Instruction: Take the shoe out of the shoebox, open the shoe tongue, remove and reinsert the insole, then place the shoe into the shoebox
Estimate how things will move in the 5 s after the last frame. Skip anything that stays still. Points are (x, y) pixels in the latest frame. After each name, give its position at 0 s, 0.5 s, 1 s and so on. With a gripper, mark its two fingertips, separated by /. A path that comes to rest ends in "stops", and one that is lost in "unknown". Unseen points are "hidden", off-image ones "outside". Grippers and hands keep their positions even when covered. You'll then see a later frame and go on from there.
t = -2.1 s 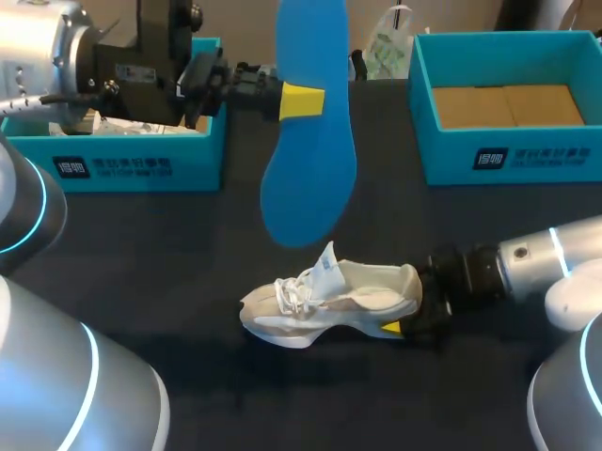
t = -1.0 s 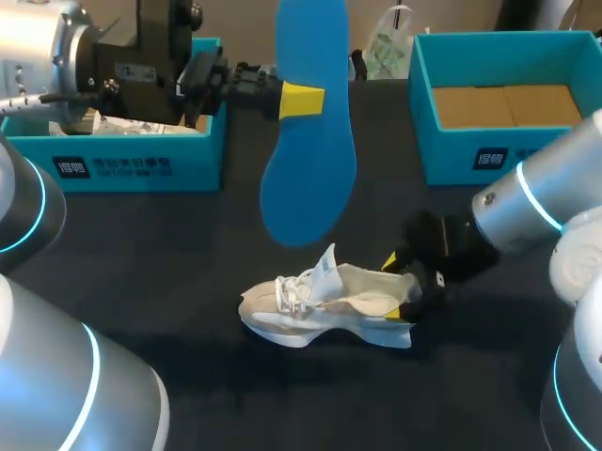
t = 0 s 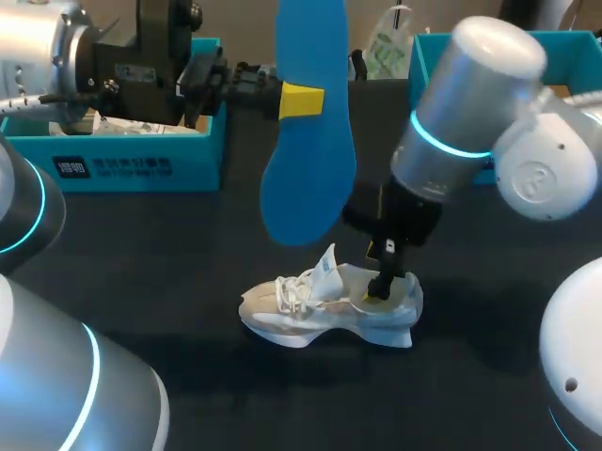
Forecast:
white and beige sneaker: (331, 306) (331, 306) (331, 306) (331, 306) (331, 306) (328, 304) (318, 286) (317, 284) (320, 279) (323, 275) (328, 273)
robot's right gripper: (370, 301)/(372, 261) (378, 309)/(381, 265) (377, 295)/(378, 251) (368, 300)/(370, 260) (361, 300)/(363, 277) (360, 287)/(360, 286) (351, 280)/(352, 278) (350, 281)/(352, 279) (355, 279)/(357, 278) (352, 282)/(354, 282) (357, 289)/(359, 288)

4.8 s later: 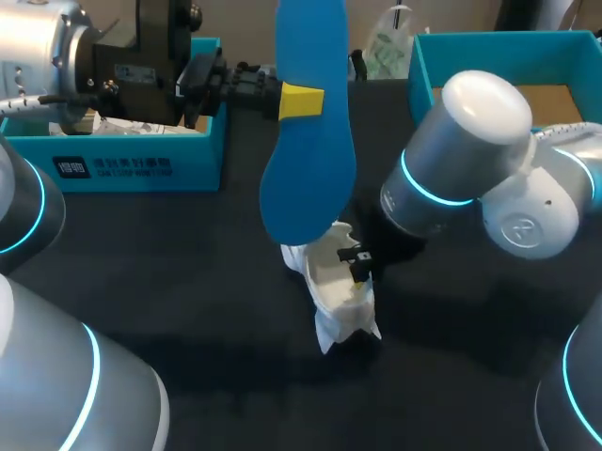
robot's right gripper: (356, 286)/(358, 286) (362, 291)/(364, 291) (363, 293)/(365, 293) (347, 292)/(371, 295) (353, 279)/(398, 279) (361, 237)/(404, 249) (382, 229)/(418, 245) (383, 198)/(412, 221) (390, 190)/(407, 219) (395, 173)/(408, 206) (400, 172)/(405, 206)

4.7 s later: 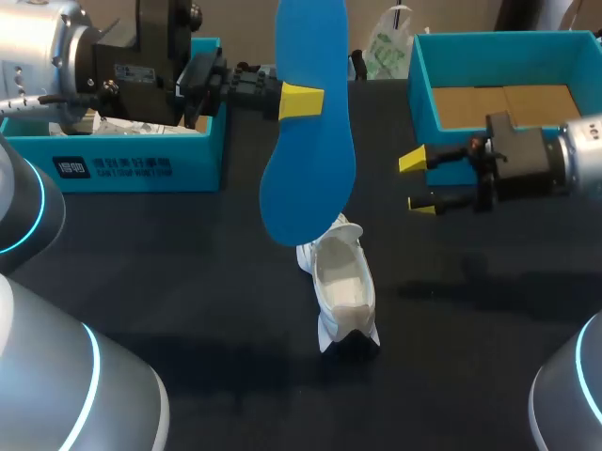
black and blue insole: (310, 120) (313, 119) (316, 117) (315, 128) (312, 131) (320, 135) (324, 147) (321, 155) (320, 161) (315, 162) (315, 164)
robot's left gripper: (321, 101)/(321, 103) (321, 101)/(321, 103) (324, 107)/(323, 110) (322, 130)/(321, 134) (317, 135)/(317, 139) (326, 149)/(325, 151) (331, 151)/(331, 153) (325, 161)/(325, 163) (327, 170)/(326, 172) (322, 172)/(321, 174) (322, 173)/(321, 174)

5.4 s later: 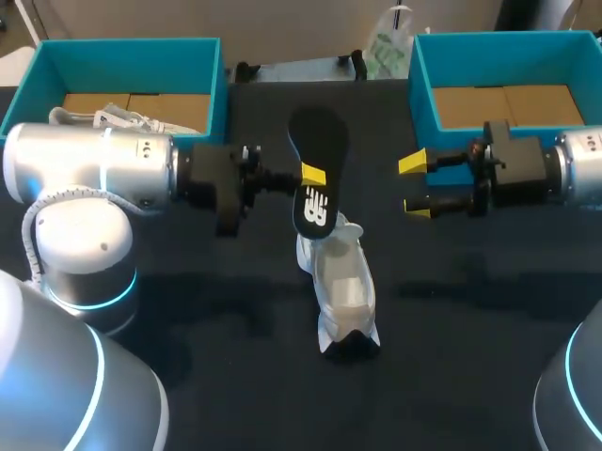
black and blue insole: (317, 171) (321, 173) (323, 172) (325, 171) (327, 172) (327, 172) (327, 173) (327, 173) (327, 174) (328, 178) (328, 182)
robot's left gripper: (324, 181)/(323, 182) (326, 184)/(326, 185) (326, 182)/(326, 184) (334, 181)/(333, 182) (336, 181)/(335, 182) (336, 182)/(335, 183) (336, 182)/(336, 184) (336, 182)/(336, 184) (336, 182)/(336, 184) (338, 179)/(335, 187) (312, 162)/(297, 195)
robot's right gripper: (399, 171)/(404, 205) (397, 168)/(403, 204) (366, 143)/(373, 180) (346, 142)/(352, 177) (336, 144)/(341, 176) (331, 155)/(333, 174) (327, 157)/(329, 172) (328, 157)/(330, 168) (331, 158)/(331, 163) (331, 159)/(331, 161) (332, 172)/(332, 174)

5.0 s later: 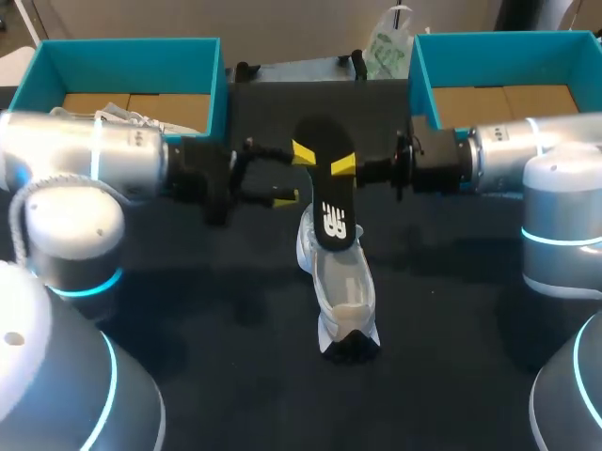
robot's left gripper: (312, 162)/(297, 195) (289, 145)/(265, 178) (289, 101)/(259, 138) (300, 94)/(260, 125) (325, 74)/(279, 97) (342, 69)/(292, 88) (354, 67)/(302, 84) (361, 74)/(307, 89) (366, 46)/(312, 67) (334, 56)/(291, 95) (316, 67)/(287, 115)

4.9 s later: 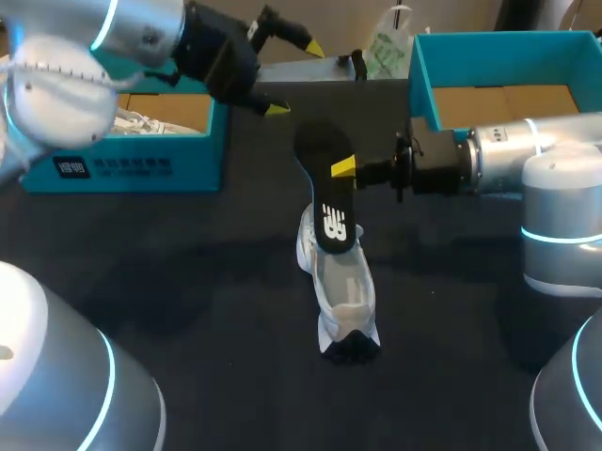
robot's left gripper: (319, 59)/(289, 107) (293, 77)/(277, 128) (288, 106)/(277, 151) (282, 114)/(278, 158) (299, 133)/(298, 176) (321, 142)/(320, 183) (325, 154)/(324, 183) (329, 161)/(328, 180) (332, 165)/(331, 180) (332, 168)/(331, 178) (335, 170)/(334, 173)

